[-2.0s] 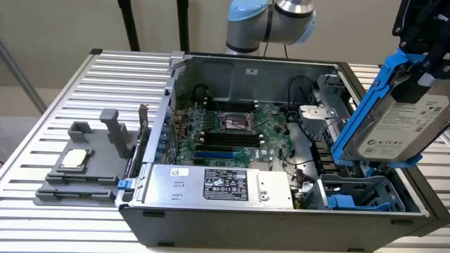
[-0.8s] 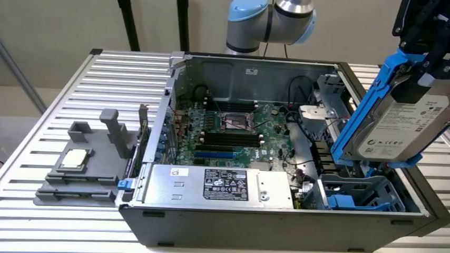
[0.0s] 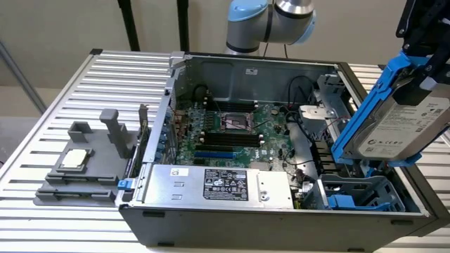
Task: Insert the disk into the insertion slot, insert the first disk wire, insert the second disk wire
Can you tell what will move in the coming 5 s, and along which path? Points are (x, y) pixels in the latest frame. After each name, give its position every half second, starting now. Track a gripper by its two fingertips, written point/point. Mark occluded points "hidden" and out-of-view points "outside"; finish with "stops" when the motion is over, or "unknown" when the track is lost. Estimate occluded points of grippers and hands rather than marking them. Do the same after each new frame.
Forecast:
hard disk in blue caddy: (403, 117) (406, 125) (406, 132) (403, 138) (400, 143) (397, 148) (395, 151) (392, 154) stops
gripper: (396, 87)/(407, 101) (401, 96)/(412, 111) (398, 104)/(409, 120) (395, 110)/(405, 126) (393, 116)/(403, 132) (390, 122)/(399, 137) (385, 126)/(395, 142) (383, 129)/(392, 145) (383, 131)/(392, 147) stops

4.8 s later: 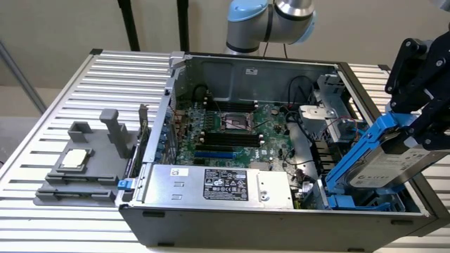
gripper: (383, 132)/(392, 148) (382, 133)/(391, 149) (381, 134)/(389, 150) (380, 136)/(388, 152) (379, 137)/(388, 153) (378, 138)/(387, 154) stops

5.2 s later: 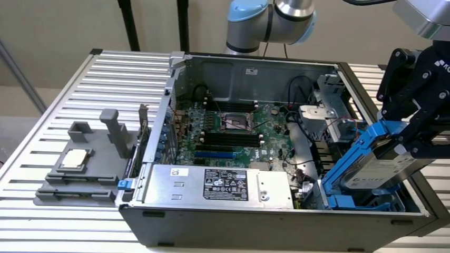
hard disk in blue caddy: (383, 160) (382, 160) (381, 161) (377, 165) (364, 181) (353, 195) stops

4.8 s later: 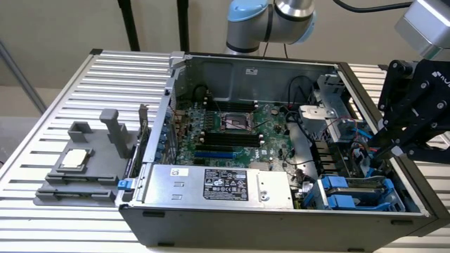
gripper: (376, 144)/(381, 154) (376, 144)/(381, 154) (376, 144)/(381, 154) (376, 144)/(381, 154) (379, 145)/(385, 155) (392, 147)/(398, 157) (399, 151)/(405, 161) (398, 153)/(404, 163) (394, 153)/(400, 163) (390, 153)/(395, 163) (386, 155)/(391, 164)

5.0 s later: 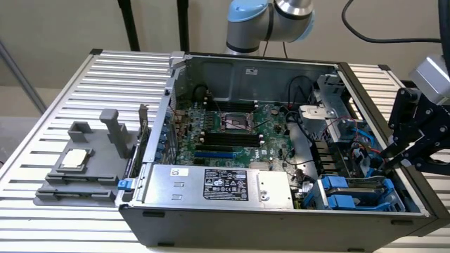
gripper: (386, 155)/(391, 164) (383, 159)/(388, 168) (378, 162)/(383, 170) (370, 160)/(379, 175) (365, 157)/(376, 177) (362, 157)/(373, 177) (367, 162)/(379, 183) (372, 166)/(383, 187) (374, 165)/(385, 186) stops

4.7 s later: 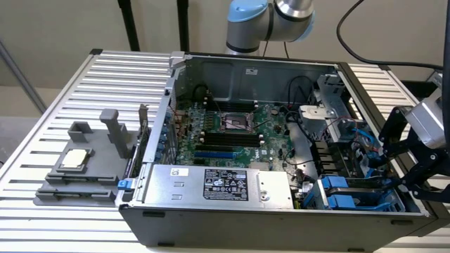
gripper: (376, 164)/(388, 186) (376, 166)/(387, 184) (378, 169)/(385, 181) (380, 173)/(382, 177) (374, 173)/(377, 177) (362, 173)/(364, 176) (361, 173)/(363, 176) (363, 173)/(364, 177) (363, 175)/(365, 178) stops

